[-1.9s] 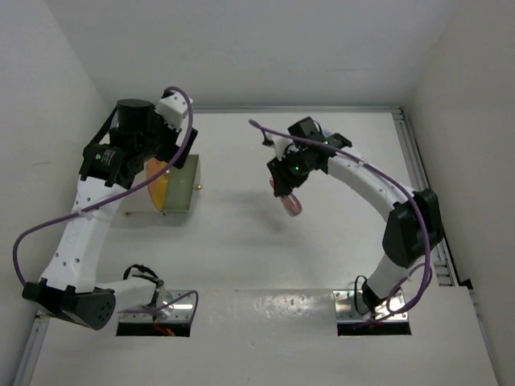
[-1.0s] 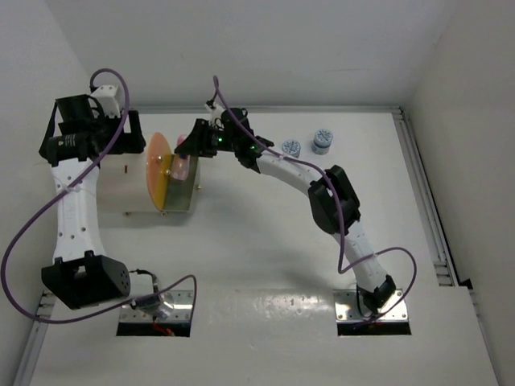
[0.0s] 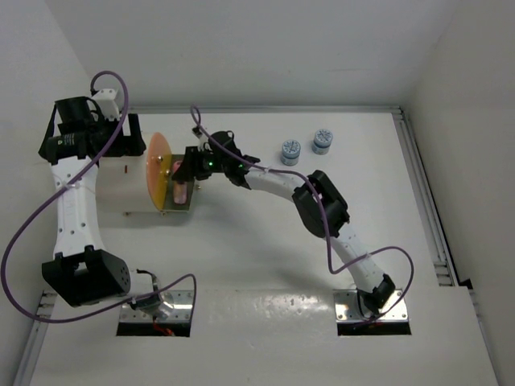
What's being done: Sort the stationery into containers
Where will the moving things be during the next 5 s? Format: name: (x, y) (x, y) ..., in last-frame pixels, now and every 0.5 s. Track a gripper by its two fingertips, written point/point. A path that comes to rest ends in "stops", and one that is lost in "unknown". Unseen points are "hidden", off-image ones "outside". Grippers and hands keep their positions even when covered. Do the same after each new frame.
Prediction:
pink-capped clear tube: (179, 183) (179, 185) (176, 187) (175, 189) (175, 190) (175, 189) (174, 190) (169, 188) (165, 190) stops
grey-green drawer: (179, 183) (179, 183) (179, 183) (179, 183) (179, 183) (179, 183) (178, 183) (170, 182) (165, 182) stops
robot's left gripper: (115, 146)/(144, 146) (116, 146)/(144, 147) (116, 146)/(144, 147) (116, 146)/(139, 148) (119, 147)/(149, 154) (124, 149)/(152, 156) (125, 148)/(152, 155) (127, 147)/(154, 154) stops
robot's right gripper: (174, 177)/(181, 176) (172, 178)/(183, 176) (173, 177)/(182, 175) (192, 146)/(195, 147) (196, 179)/(203, 183) (197, 184)/(197, 184) (198, 185)/(199, 185) (187, 184)/(189, 186) (180, 185)/(180, 185) (178, 181)/(178, 181) (185, 190)/(185, 190)

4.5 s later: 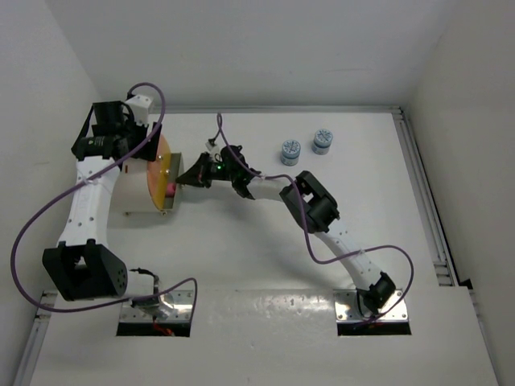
grey-green drawer: (163, 182) (163, 182) (161, 182) (157, 182) (152, 183) stops
robot's left gripper: (128, 144)/(154, 152) (128, 143)/(154, 151) (128, 142)/(154, 150) (129, 141)/(155, 148) (125, 140)/(151, 148) (124, 140)/(153, 147) (114, 152)/(144, 157) (120, 152)/(149, 158) (125, 168)/(151, 169) (118, 171)/(146, 170) (121, 172)/(148, 171)
robot's right gripper: (178, 181)/(178, 181) (185, 190)/(185, 190) (178, 182)/(178, 182) (173, 181)/(173, 181) (166, 188)/(167, 188) (180, 181)/(185, 187) (167, 170)/(172, 176) stops

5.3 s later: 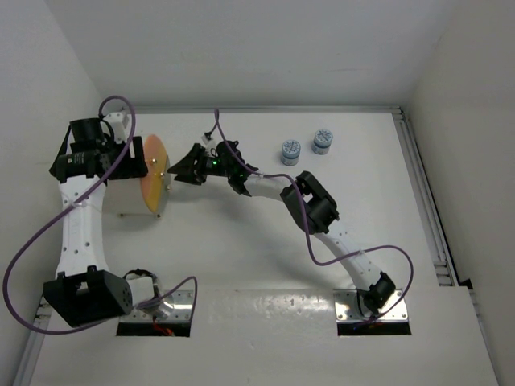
yellow drawer: (149, 179) (150, 177) (150, 177) (150, 176) (154, 174) (161, 172) (167, 171) stops
robot's left gripper: (122, 171)/(147, 170) (124, 171)/(146, 169) (124, 171)/(146, 169) (125, 170)/(146, 168) (126, 168)/(147, 167) (126, 168)/(147, 167) (126, 168)/(147, 166) (126, 167)/(148, 165) (126, 165)/(148, 164) (121, 158)/(144, 157) (113, 139)/(140, 140)
robot's right gripper: (170, 171)/(175, 177) (168, 168)/(171, 171) (160, 173)/(163, 176) (161, 175)/(162, 176) (169, 173)/(170, 174) (180, 171)/(180, 173) (190, 171)/(191, 172) (192, 171)/(195, 177) (194, 171)/(200, 181) (195, 171)/(201, 181) (213, 163)/(219, 171)

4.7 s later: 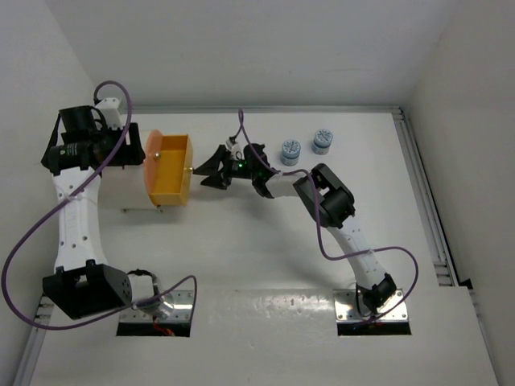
small blue jar: (291, 152) (291, 152) (291, 152) (291, 152) (290, 152) (288, 148) (277, 176) (271, 215) (264, 222) stops
robot's left gripper: (120, 155)/(143, 155) (109, 131)/(140, 133) (122, 129)/(153, 134) (128, 132)/(158, 137) (133, 134)/(163, 139) (157, 143)/(182, 153) (174, 147)/(196, 161) (171, 150)/(193, 161) (173, 151)/(195, 161) (224, 175)/(233, 198) (250, 200)/(255, 224)
robot's right gripper: (196, 172)/(202, 181) (233, 142)/(242, 149) (266, 139)/(287, 132) (289, 161)/(309, 152) (283, 159)/(300, 150) (283, 162)/(296, 157) (273, 185)/(282, 173) (274, 226)/(274, 209) (267, 224)/(268, 199) (319, 172)/(340, 169) (334, 175)/(353, 182)

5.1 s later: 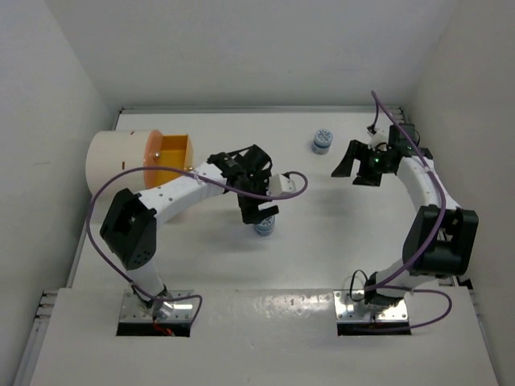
small blue jar: (264, 222) (264, 222) (264, 220) (262, 218) (250, 159) (177, 130) (167, 140) (170, 149) (173, 154) stops
robot's left gripper: (254, 198)/(258, 223) (265, 207)/(266, 230) (267, 207)/(268, 226) (266, 207)/(266, 225) (248, 137)/(253, 159) (168, 116)/(182, 134) (159, 126)/(170, 143) (166, 137)/(174, 154) (170, 141)/(176, 158) stops
robot's right gripper: (333, 175)/(352, 182) (333, 174)/(351, 181) (332, 175)/(349, 183) (332, 174)/(349, 182) (326, 175)/(343, 182) (324, 175)/(340, 182) (322, 175)/(339, 182) stops

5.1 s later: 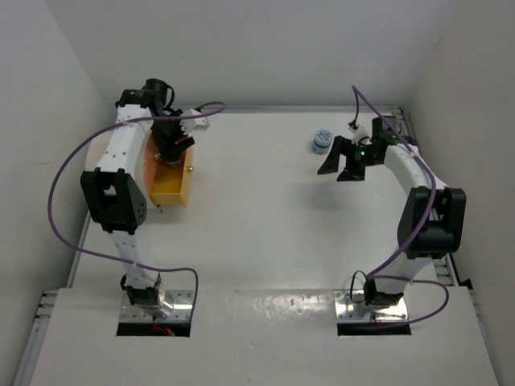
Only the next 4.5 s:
small blue jar: (322, 142) (322, 142) (322, 142) (322, 142) (322, 141) (319, 140) (307, 150) (252, 210) (244, 224) (242, 224)
robot's left gripper: (170, 142)/(176, 159) (169, 137)/(175, 159) (172, 109)/(179, 133) (200, 95)/(214, 128) (198, 110)/(212, 140) (198, 112)/(212, 142) (193, 116)/(207, 144) (188, 126)/(203, 150) (181, 126)/(197, 149) (209, 153)/(217, 178)
robot's right gripper: (319, 173)/(336, 179) (319, 172)/(336, 179) (321, 170)/(338, 176) (313, 140)/(335, 139) (314, 147)/(337, 143) (311, 139)/(332, 137) (303, 155)/(316, 151) (249, 222)/(252, 207) (244, 239)/(244, 215) (263, 196)/(274, 168)

